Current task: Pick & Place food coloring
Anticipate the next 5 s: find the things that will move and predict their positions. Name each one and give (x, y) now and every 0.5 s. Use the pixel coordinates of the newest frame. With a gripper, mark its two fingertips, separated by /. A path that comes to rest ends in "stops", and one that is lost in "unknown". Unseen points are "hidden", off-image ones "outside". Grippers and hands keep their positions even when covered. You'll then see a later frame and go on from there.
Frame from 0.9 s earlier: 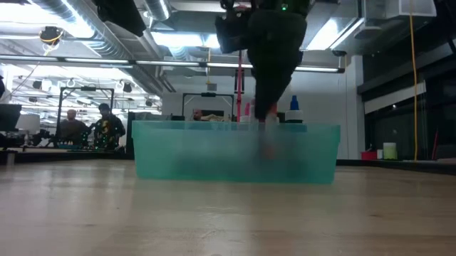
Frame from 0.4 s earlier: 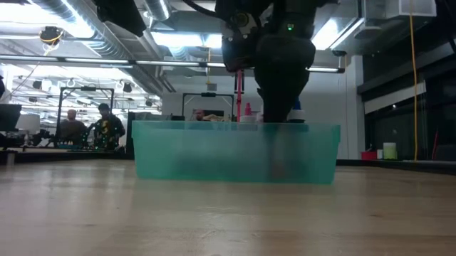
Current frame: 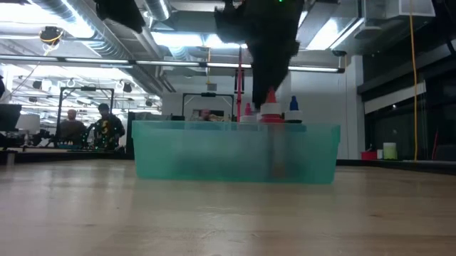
robot's left gripper: (142, 35)/(145, 30) outside outside (114, 15)/(114, 15) (126, 64)/(126, 64) (124, 77)/(124, 77) (124, 82)/(124, 82) stops
robot's right gripper: (254, 103)/(257, 109) (278, 25)/(279, 26) (305, 29)/(305, 29) (309, 45)/(309, 45) (318, 49)/(318, 49) (328, 26)/(328, 26) (365, 25)/(365, 25) (364, 50)/(364, 50) (359, 77)/(358, 77) (356, 86)/(355, 87) (356, 86)/(355, 87)

